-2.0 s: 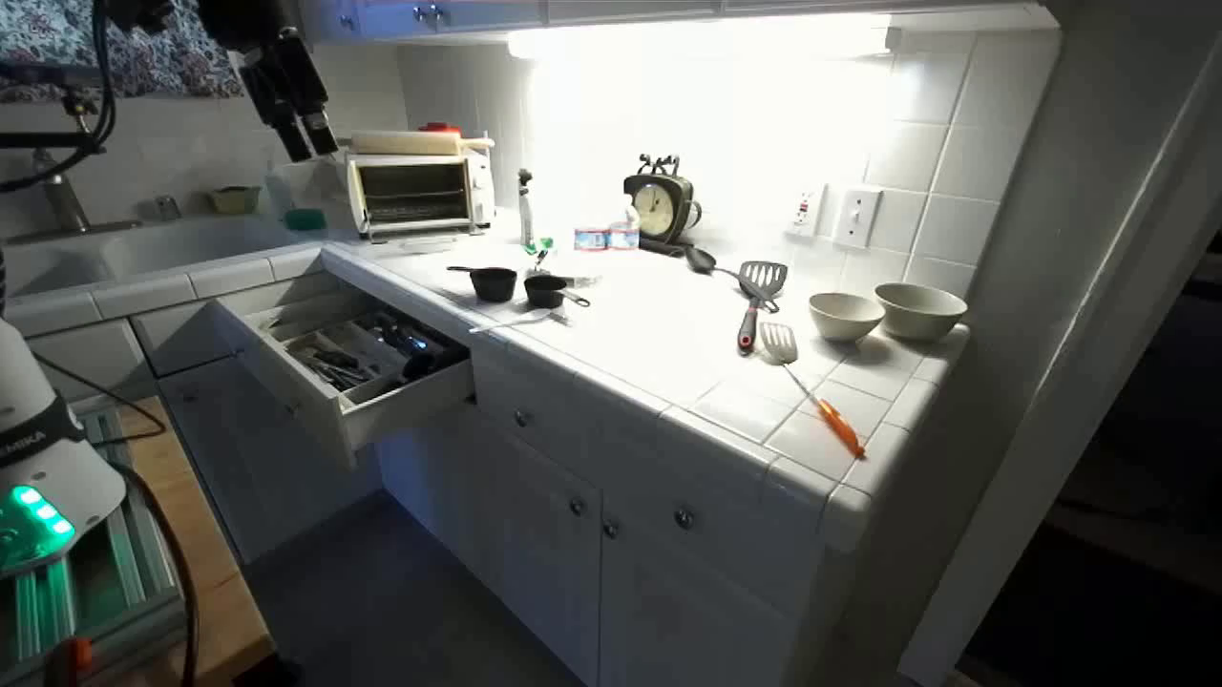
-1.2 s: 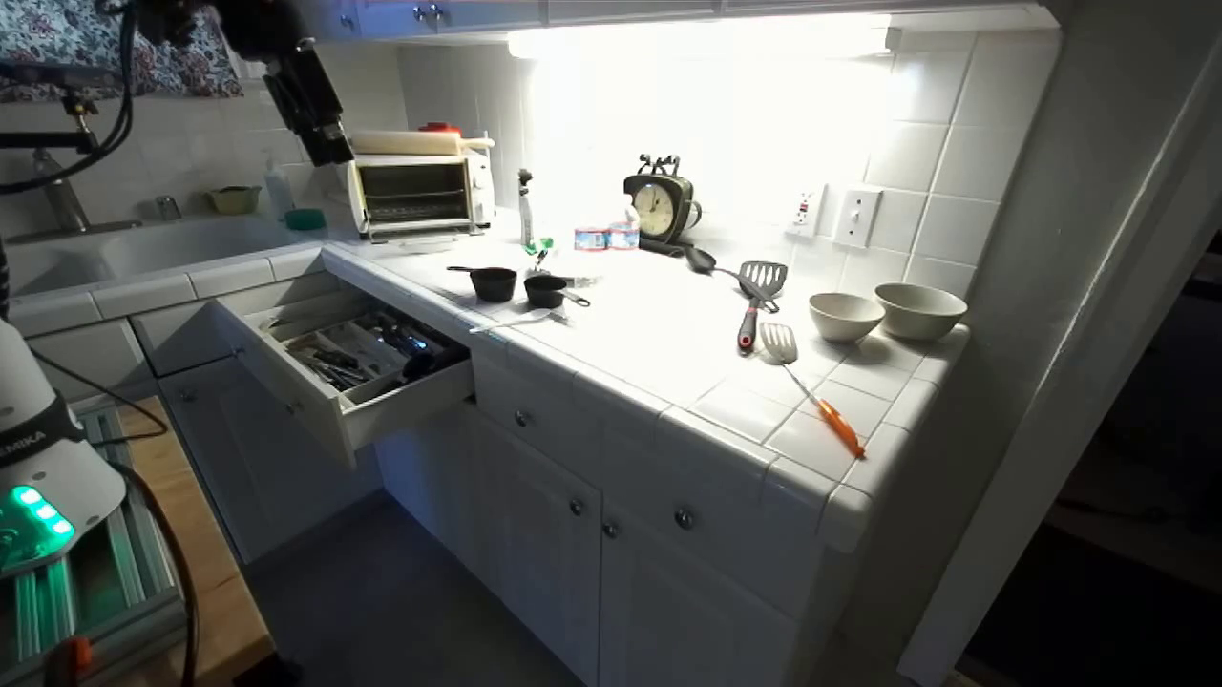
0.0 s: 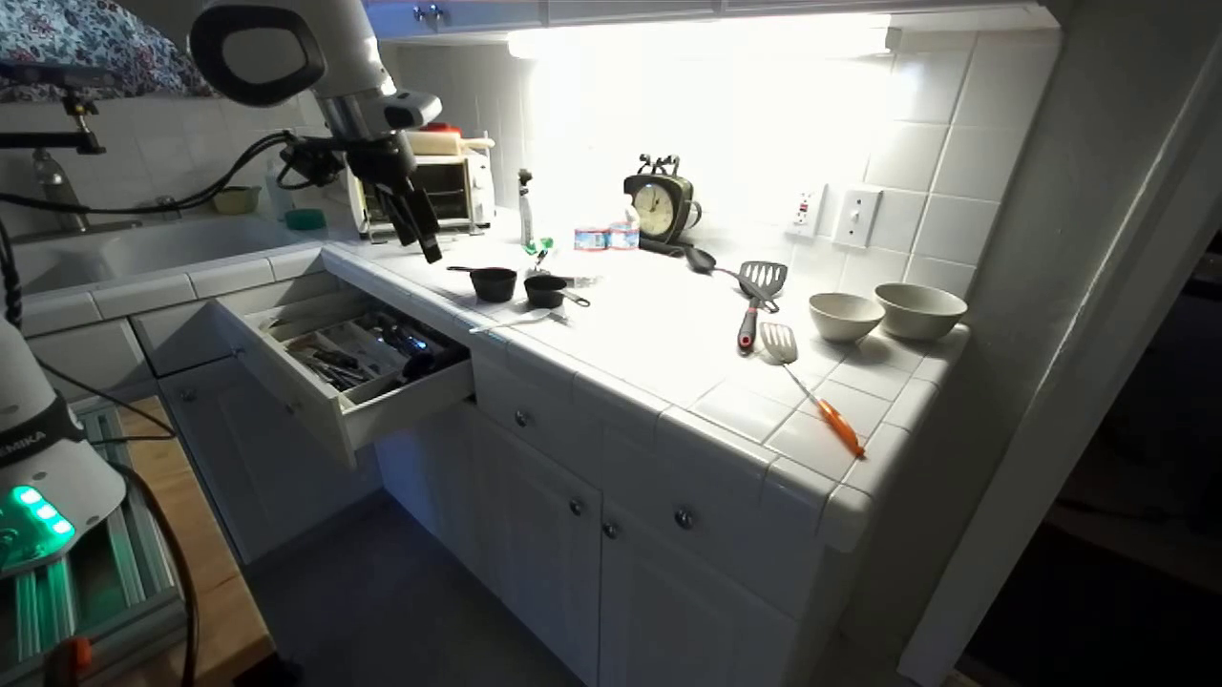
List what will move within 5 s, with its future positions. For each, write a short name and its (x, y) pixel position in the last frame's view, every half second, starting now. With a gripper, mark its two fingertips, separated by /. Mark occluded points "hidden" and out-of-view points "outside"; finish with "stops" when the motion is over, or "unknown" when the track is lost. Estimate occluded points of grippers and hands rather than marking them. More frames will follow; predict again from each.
gripper: (435, 260)/(412, 245) (446, 273)/(422, 255) (449, 281)/(429, 262) (464, 300)/(446, 280) (487, 314)/(466, 296) (497, 328)/(477, 308) (492, 334)/(474, 313) (488, 344)/(470, 323) stops

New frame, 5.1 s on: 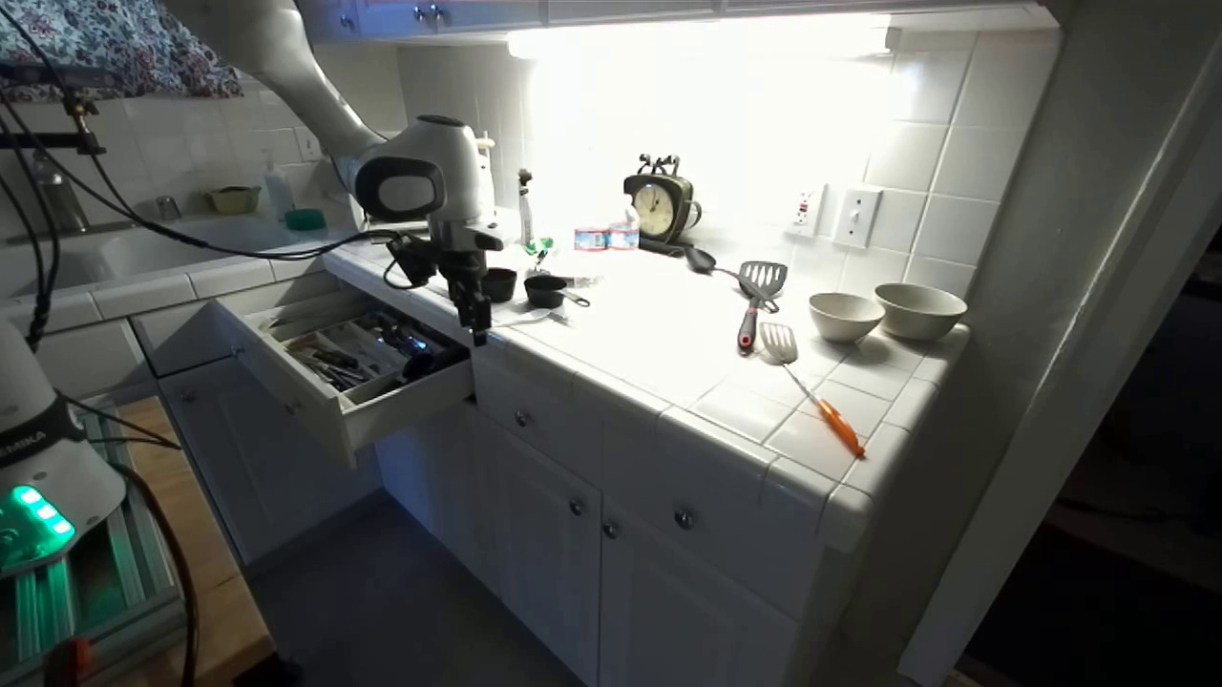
white plastic utensil: (519, 321) (519, 321) (519, 321) (509, 308) (491, 288) (472, 271) (462, 262) (467, 260) (472, 260) stops
gripper: (481, 345)/(469, 330) (482, 340)/(475, 330) (482, 340)/(479, 336) (485, 329)/(482, 325) (470, 294)/(465, 290) (441, 285)/(436, 281) (438, 276)/(431, 274) (462, 278)/(453, 276) (465, 278)/(457, 277) (469, 278)/(461, 277) (479, 281)/(469, 281)

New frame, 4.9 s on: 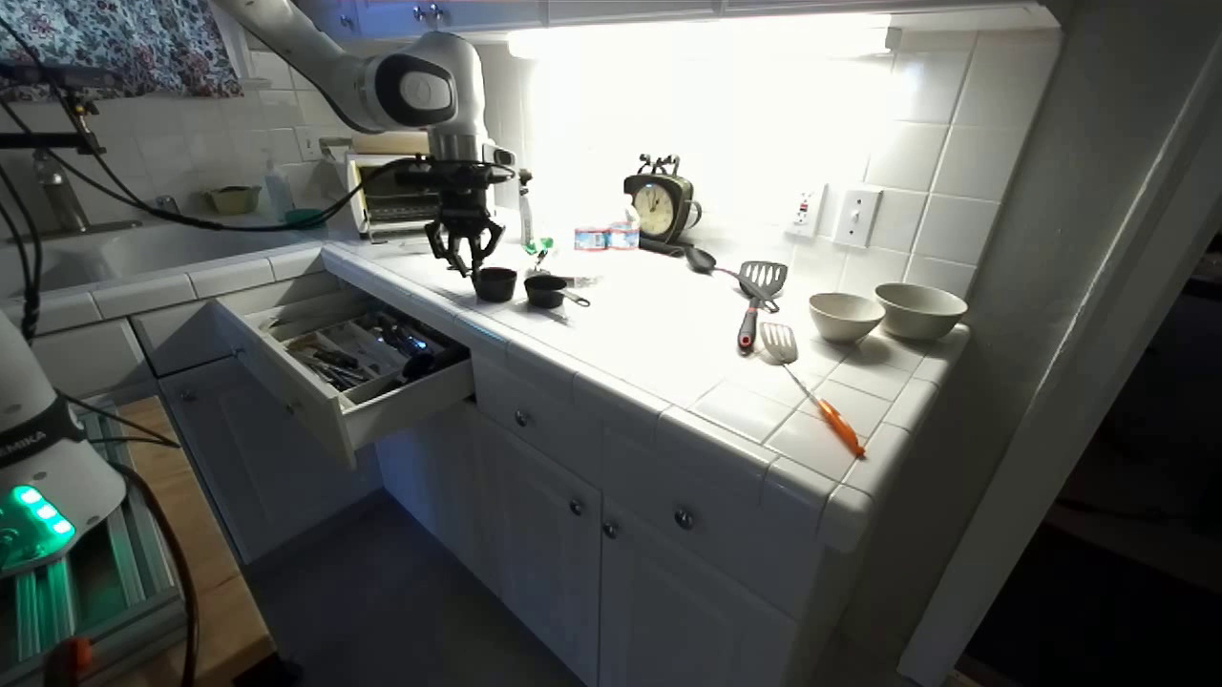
white plastic utensil: (475, 261) (490, 267) (501, 269) (508, 269) (511, 270) stops
gripper: (477, 281)/(468, 281) (497, 276)/(488, 277) (514, 272)/(506, 274) (526, 267)/(518, 270) (534, 266)/(526, 269) stops

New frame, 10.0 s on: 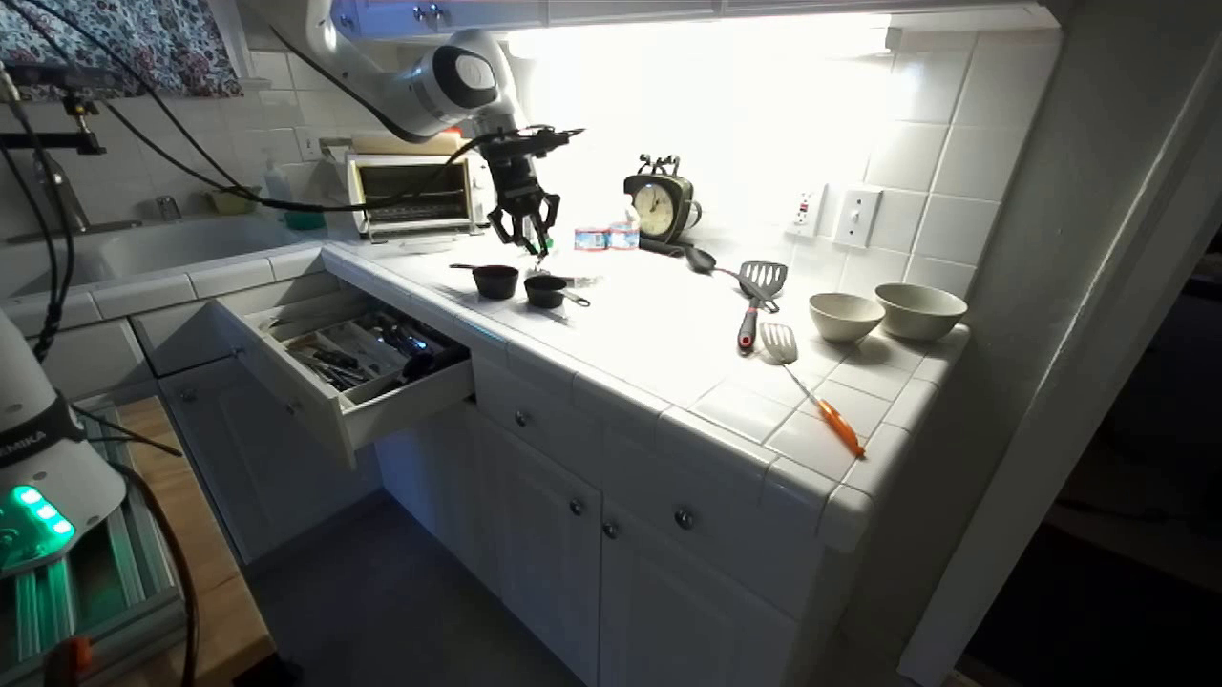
white plastic utensil: (533, 261) (541, 263) (549, 264) (555, 258) (556, 252) (558, 248) (561, 242) (563, 238) (563, 237) (558, 235) (554, 233)
gripper: (546, 256)/(538, 258) (556, 259)/(548, 261) (568, 258)/(559, 261) (575, 249)/(567, 253) (578, 240)/(571, 244) (581, 233)/(574, 237) (584, 226)/(579, 231) (584, 220)/(579, 225) (584, 217)/(580, 222) stops

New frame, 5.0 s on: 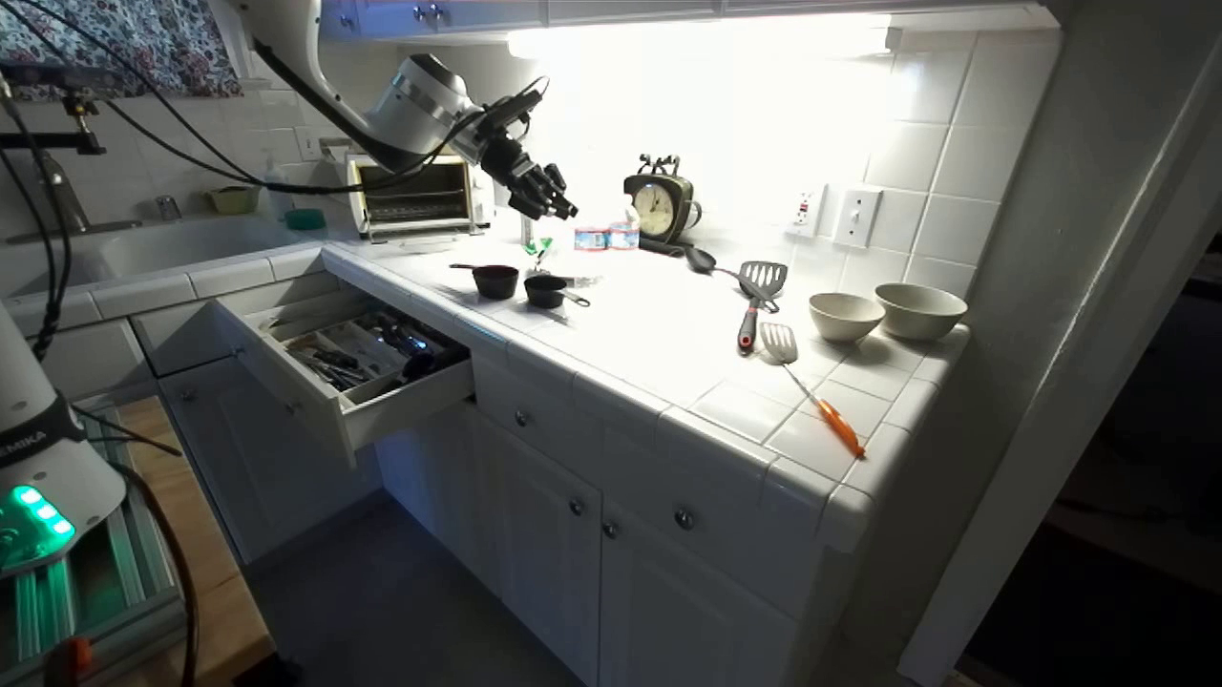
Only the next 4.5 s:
white plastic utensil: (554, 233) (533, 241) (514, 252) (513, 257) (515, 261) (515, 263) stops
gripper: (576, 213)/(571, 218) (552, 223)/(547, 228) (537, 234)/(532, 239) (536, 239)/(532, 243) (537, 245)/(533, 249) (534, 253)/(530, 257) (533, 256)/(528, 260) stops

